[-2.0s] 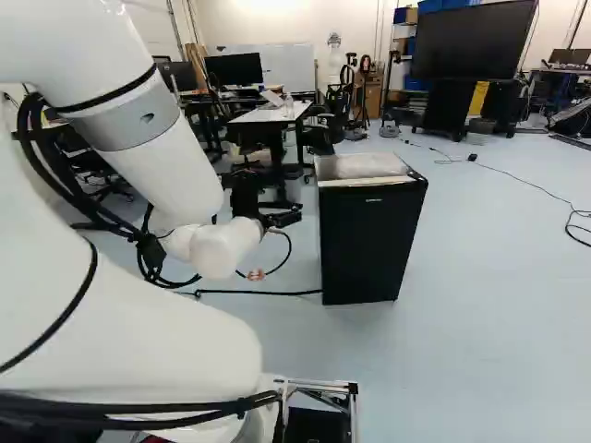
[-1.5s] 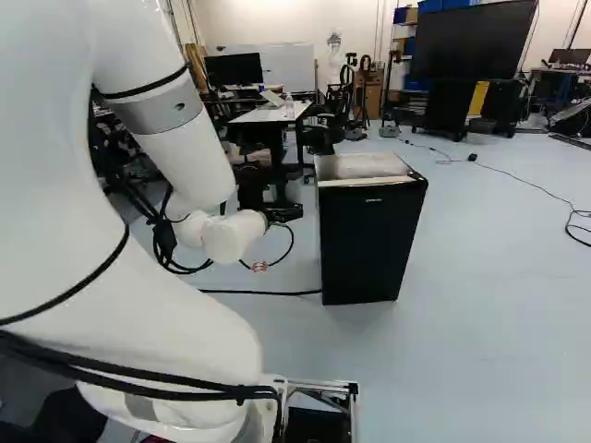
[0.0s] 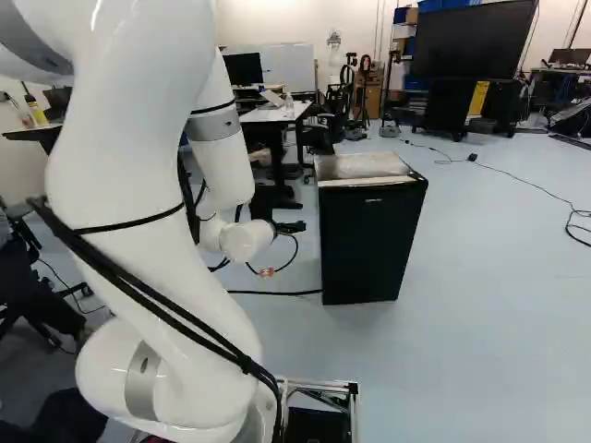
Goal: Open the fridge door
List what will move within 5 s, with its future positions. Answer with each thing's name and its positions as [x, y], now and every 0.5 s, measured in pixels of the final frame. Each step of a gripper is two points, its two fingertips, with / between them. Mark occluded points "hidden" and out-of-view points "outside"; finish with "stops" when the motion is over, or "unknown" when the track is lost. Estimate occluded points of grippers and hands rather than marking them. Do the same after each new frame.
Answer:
robot's right gripper: [265, 223]/[300, 224] [267, 227]/[301, 228] [271, 229]/[304, 231] [278, 232]/[310, 234] [284, 229]/[315, 233] [291, 224]/[321, 229] [298, 219]/[328, 225] [305, 214]/[334, 221] stops

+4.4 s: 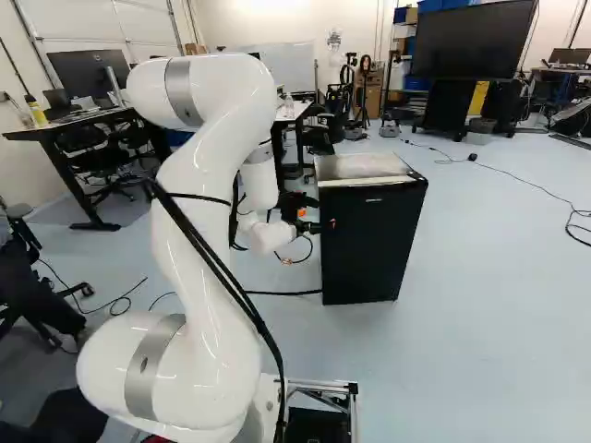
black mini fridge door: [368, 244] [368, 244] [368, 244] [368, 244] [368, 245] [371, 248] [378, 257] [385, 265] [389, 268] [393, 271] [394, 271]
robot's right gripper: [307, 213]/[335, 222] [306, 211]/[333, 221] [310, 209]/[336, 221] [316, 210]/[340, 223] [319, 209]/[342, 224] [326, 214]/[349, 230] [341, 230]/[362, 251] [359, 255]/[373, 285] [371, 276]/[377, 312] [376, 271]/[384, 307] [382, 261]/[391, 297]

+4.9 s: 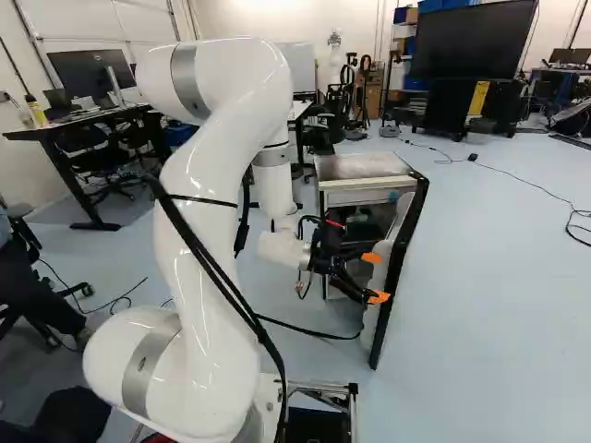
black mini fridge door: [394, 271] [393, 271] [393, 271] [393, 271] [395, 272] [404, 274] [418, 277] [427, 279] stops
robot's right gripper: [381, 263]/[390, 299] [384, 254]/[393, 291] [386, 244]/[395, 283] [388, 239]/[397, 278] [401, 234]/[407, 273] [420, 231]/[424, 271] [442, 240]/[437, 282] [469, 252]/[457, 296] [483, 255]/[469, 300] [465, 252]/[454, 296] [459, 248]/[449, 290]

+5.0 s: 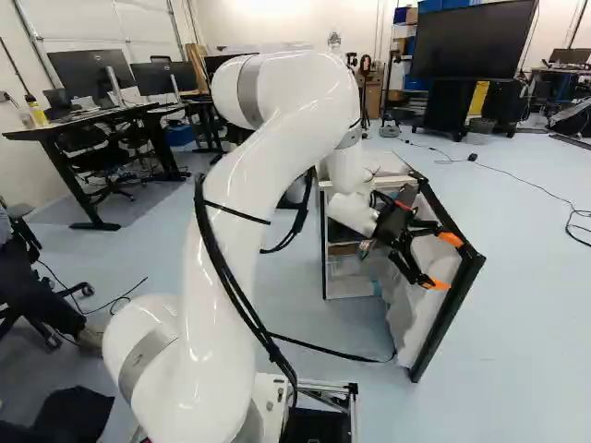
black mini fridge door: [429, 279] [440, 279] [447, 277] stops
robot's right gripper: [459, 248]/[449, 290] [471, 241]/[458, 281] [483, 234]/[469, 274] [486, 231]/[472, 272] [482, 223]/[468, 266] [460, 212]/[454, 254] [428, 195]/[437, 234] [394, 197]/[413, 228] [371, 200]/[398, 225] [366, 199]/[394, 222] [353, 196]/[383, 217]

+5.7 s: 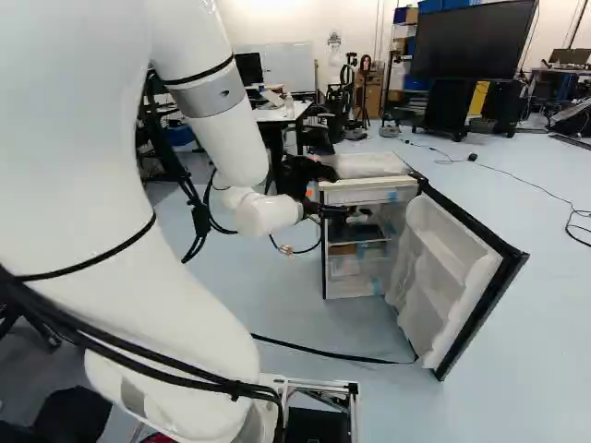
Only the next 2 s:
robot's right gripper: [311, 195]/[346, 207] [279, 201]/[317, 208] [260, 209]/[300, 211] [254, 211]/[295, 212] unknown

